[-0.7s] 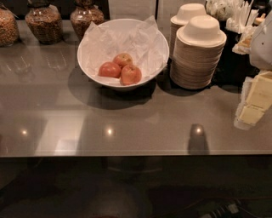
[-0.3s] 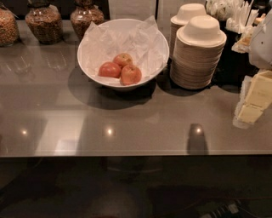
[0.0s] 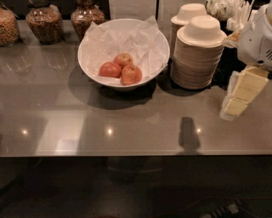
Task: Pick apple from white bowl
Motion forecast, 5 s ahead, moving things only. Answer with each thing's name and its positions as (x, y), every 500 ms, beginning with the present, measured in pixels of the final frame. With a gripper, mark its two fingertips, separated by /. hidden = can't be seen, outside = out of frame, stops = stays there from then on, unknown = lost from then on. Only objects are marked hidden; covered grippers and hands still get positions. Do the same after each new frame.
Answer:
robot gripper with padded yellow fingers: (227, 118)/(226, 114) (195, 99)/(195, 96) (167, 83)/(166, 79) (147, 72)/(146, 69) (141, 72)/(140, 68) (135, 72)/(135, 68) (134, 70)/(134, 65) (133, 69)/(134, 61) (133, 73)/(133, 62) (132, 76)/(133, 64) (130, 79)/(132, 65)

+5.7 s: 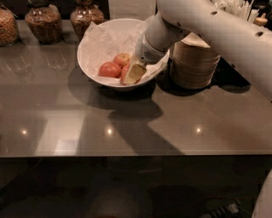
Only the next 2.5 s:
red apple: (131, 75) (131, 75) (131, 75) (132, 73) (132, 72) (130, 59)
robot gripper with padded yellow fingers: (128, 83)/(130, 66) (128, 85)/(130, 68) (128, 86)/(130, 69) (129, 85)/(131, 70) (129, 84)/(131, 69) (126, 74)/(128, 58)

